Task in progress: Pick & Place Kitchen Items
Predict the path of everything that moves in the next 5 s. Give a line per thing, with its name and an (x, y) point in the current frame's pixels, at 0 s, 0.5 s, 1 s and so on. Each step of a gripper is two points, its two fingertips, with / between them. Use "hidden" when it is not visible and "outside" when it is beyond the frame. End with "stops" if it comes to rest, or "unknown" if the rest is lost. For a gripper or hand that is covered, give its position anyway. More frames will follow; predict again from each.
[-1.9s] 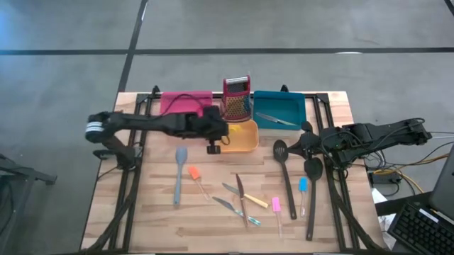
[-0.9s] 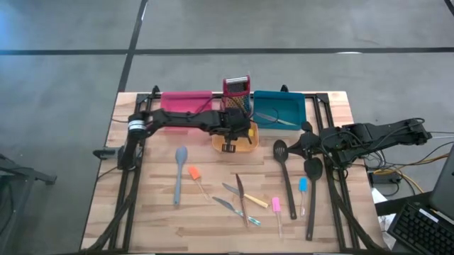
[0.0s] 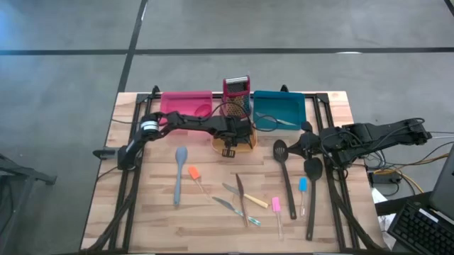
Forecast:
robot's left gripper: (234, 138)/(233, 140) (234, 137)/(233, 140) (237, 136)/(236, 141) (235, 132)/(235, 138) (231, 133)/(232, 139) (219, 152)/(219, 158) (209, 157)/(209, 162) (202, 157)/(202, 162) (194, 154)/(194, 158) stops
robot's right gripper: (285, 151)/(285, 151) (285, 151)/(285, 151) (285, 151)/(285, 151) (285, 151)/(285, 151) (285, 151)/(285, 151) (285, 151)/(285, 151) (281, 149)/(281, 149) (257, 161)/(257, 160) (241, 163)/(241, 162) (236, 174)/(235, 173) (243, 196)/(237, 191)

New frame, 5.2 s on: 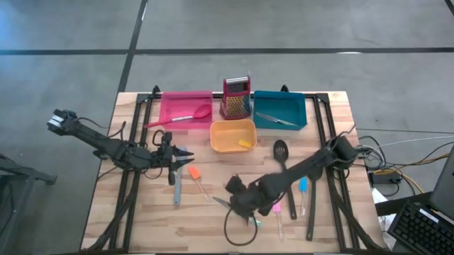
copper knife: (242, 200) (242, 200) (243, 200) (245, 200) (246, 201) (246, 201) (246, 192) hidden hidden (279, 111) (279, 110)
robot's right gripper: (245, 200)/(238, 195) (247, 206)/(241, 202) (246, 209)/(240, 205) (246, 209)/(240, 205) (244, 207)/(243, 206) (244, 207)/(244, 206) (241, 197)/(241, 197) (249, 160)/(249, 160) (267, 115)/(267, 115) (273, 101)/(273, 101) (274, 102)/(274, 102)

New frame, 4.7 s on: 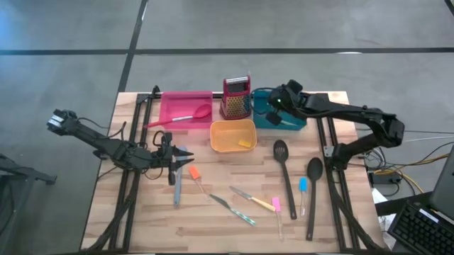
robot's right gripper: (275, 99)/(275, 99) (271, 105)/(271, 105) (274, 109)/(274, 109) (275, 113)/(275, 113) (274, 113)/(275, 112) (274, 112)/(277, 107) (278, 104)/(283, 97) (284, 110)/(288, 105) (283, 139)/(285, 136) (289, 155)/(295, 151) (292, 163)/(300, 158)

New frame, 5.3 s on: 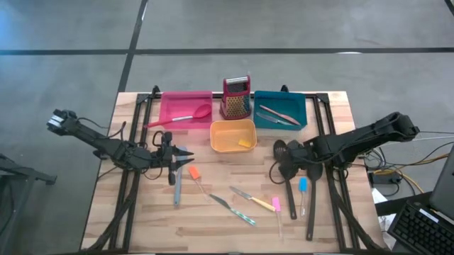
black slotted spoon: (285, 174) (286, 172) (287, 171) (287, 170) (286, 167) (285, 158) (284, 150) (277, 146) (273, 155) (271, 168) (270, 172)
robot's left gripper: (194, 154)/(194, 158) (194, 154)/(194, 158) (194, 154)/(194, 159) (194, 154)/(195, 159) (194, 154)/(195, 159) (194, 154)/(195, 159) (194, 154)/(195, 159) (194, 154)/(195, 159) (204, 157)/(204, 162) (211, 162)/(211, 167) (237, 169)/(236, 179)
robot's right gripper: (288, 169)/(294, 166) (283, 172)/(291, 168) (283, 173)/(289, 170) (281, 168)/(283, 167) (280, 165)/(282, 165) (280, 155)/(282, 154) (282, 147)/(283, 146) (276, 144)/(277, 142) (264, 161)/(264, 158) (262, 176)/(262, 173) (262, 176)/(262, 173)

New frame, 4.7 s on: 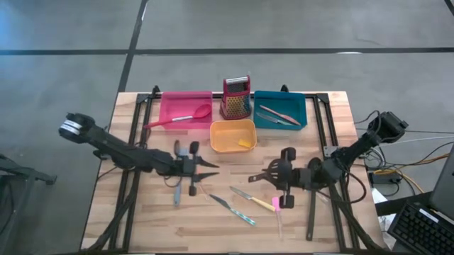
black slotted spoon: (270, 172) (270, 172) (270, 173) (270, 174) (267, 174) (265, 175) (255, 165) (231, 135) (207, 106) (189, 88) (183, 91)
robot's left gripper: (220, 168)/(219, 173) (245, 171)/(244, 183) (256, 174)/(256, 186) (261, 175)/(260, 186) (262, 174)/(261, 184) (261, 176)/(261, 181) (255, 171)/(254, 176) (223, 140)/(224, 145) (186, 107)/(189, 111) (167, 97)/(170, 101) (160, 99)/(162, 103)
robot's right gripper: (262, 176)/(262, 173) (262, 176)/(262, 173) (261, 177)/(261, 173) (261, 177)/(261, 174) (258, 177)/(257, 173) (257, 177)/(257, 174) (256, 177)/(257, 165) (255, 171)/(258, 157) stops

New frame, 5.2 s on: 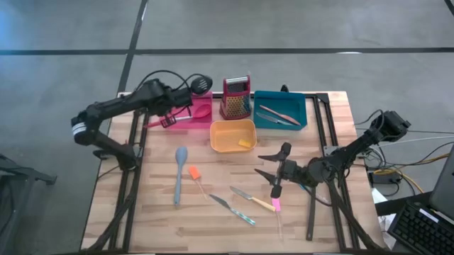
black slotted spoon: (182, 93) (180, 101) (179, 108) stops
robot's left gripper: (159, 100)/(161, 104) (159, 106)/(160, 110) (159, 115)/(160, 119) (155, 110)/(157, 118) (154, 104)/(156, 114) (159, 98)/(165, 108) (167, 94)/(176, 103) (189, 124)/(195, 136) (192, 144)/(197, 156) (192, 158)/(192, 170) (192, 160)/(191, 170)

